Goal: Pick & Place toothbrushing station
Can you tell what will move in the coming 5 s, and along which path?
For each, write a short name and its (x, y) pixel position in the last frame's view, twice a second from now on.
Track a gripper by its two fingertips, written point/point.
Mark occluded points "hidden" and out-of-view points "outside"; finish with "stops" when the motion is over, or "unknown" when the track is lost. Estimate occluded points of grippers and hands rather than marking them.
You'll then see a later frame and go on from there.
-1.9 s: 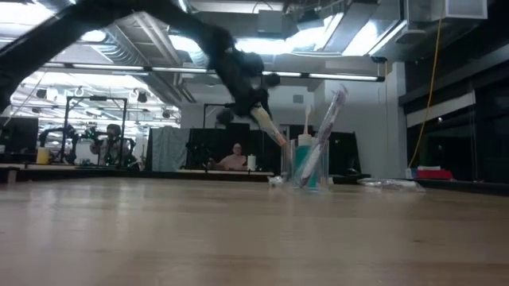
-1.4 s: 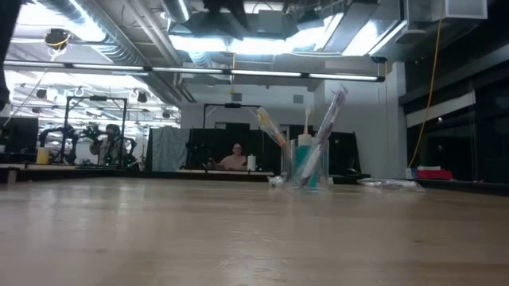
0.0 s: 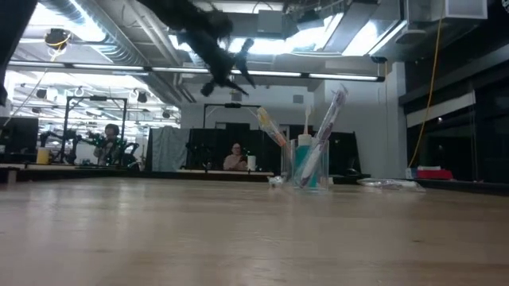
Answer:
wrapped orange toothbrush: (281, 141) (281, 141) (281, 141) (280, 141) (279, 144) (271, 158) (263, 171) (251, 179) stops
unwrapped orange toothbrush: (305, 143) (305, 143) (305, 143) (305, 143) (303, 143) (293, 143) (283, 142) stops
robot's left gripper: (250, 94)/(256, 87) (267, 138)/(273, 132) (265, 167)/(273, 161) (271, 164)/(279, 158) (282, 149)/(289, 143) (289, 105)/(296, 97) (267, 60)/(274, 51) (224, 60)/(232, 56) outside outside outside

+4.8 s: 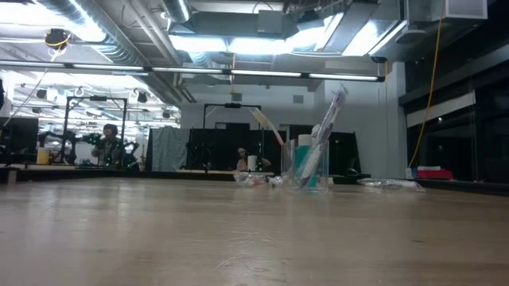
robot's left gripper: outside outside (193, 16)/(198, 8) (187, 3)/outside outside outside outside outside outside outside outside
robot's right gripper: outside outside outside (283, 68)/(290, 77) (278, 113)/(287, 119) (275, 125)/(284, 130) (272, 140)/(281, 144) (279, 154)/(283, 156) (282, 165)/(295, 169) (273, 170)/(286, 175) (270, 175)/(277, 178)

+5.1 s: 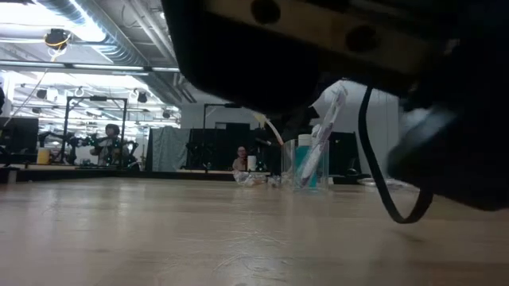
wrapped purple toothbrush: (275, 181) (274, 171) (270, 103) (282, 75) (289, 52) (301, 97) (313, 124) (309, 126) (297, 126) (289, 130) (289, 130)
robot's right gripper: (271, 175)/(276, 177) (272, 161)/(272, 161) (269, 90)/(269, 90) (276, 58)/(276, 58) (286, 33)/(286, 33) (304, 68)/(304, 68) (317, 91)/(317, 91) (307, 97)/(310, 100) (292, 52)/(302, 73) outside/(309, 4) (370, 7)/(379, 14)

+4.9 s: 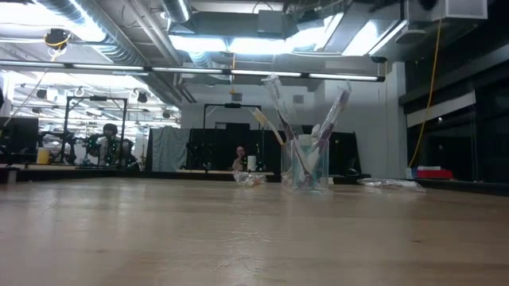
wrapped purple toothbrush: (391, 184) (391, 184) (391, 184) (391, 184) (382, 171) (362, 95) (336, 12) hidden hidden hidden hidden
robot's right gripper: outside/(365, 7) (388, 80)/(397, 84) (403, 142)/(412, 142) (396, 172)/(405, 172) (392, 178)/(393, 178) (371, 85)/(371, 85) outside outside outside outside outside

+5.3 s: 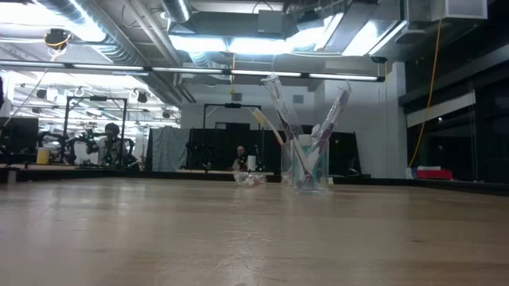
wrapped purple toothbrush: hidden hidden hidden hidden (260, 3) (268, 8) (298, 34) (318, 66) (322, 93) (331, 111) (352, 132)
robot's left gripper: outside outside outside outside outside outside (305, 20)/(306, 18) (332, 74)/(333, 73) (329, 98)/(332, 97) (325, 100)/(334, 95) (330, 96)/(336, 92)

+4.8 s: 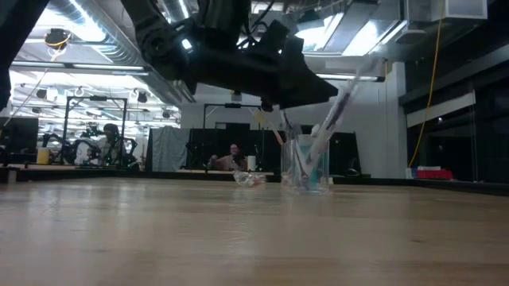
wrapped purple toothbrush: (339, 112) (372, 162) (425, 192) (425, 193) (425, 193) (425, 193) (425, 193) (422, 191) stops
wrapped orange toothbrush: hidden hidden hidden hidden hidden hidden hidden hidden (317, 118) (297, 95) (294, 100)
unwrapped purple and white toothbrush: hidden hidden hidden hidden hidden hidden hidden (484, 212) (447, 204) stops
robot's left gripper: (328, 99)/(336, 93) (336, 89)/(341, 85) (344, 72)/(347, 68) (287, 16)/(292, 10) outside outside outside outside outside outside outside
robot's right gripper: outside outside outside outside outside outside outside outside (311, 92)/(311, 92) (304, 56)/(304, 56) (293, 85)/(293, 85)

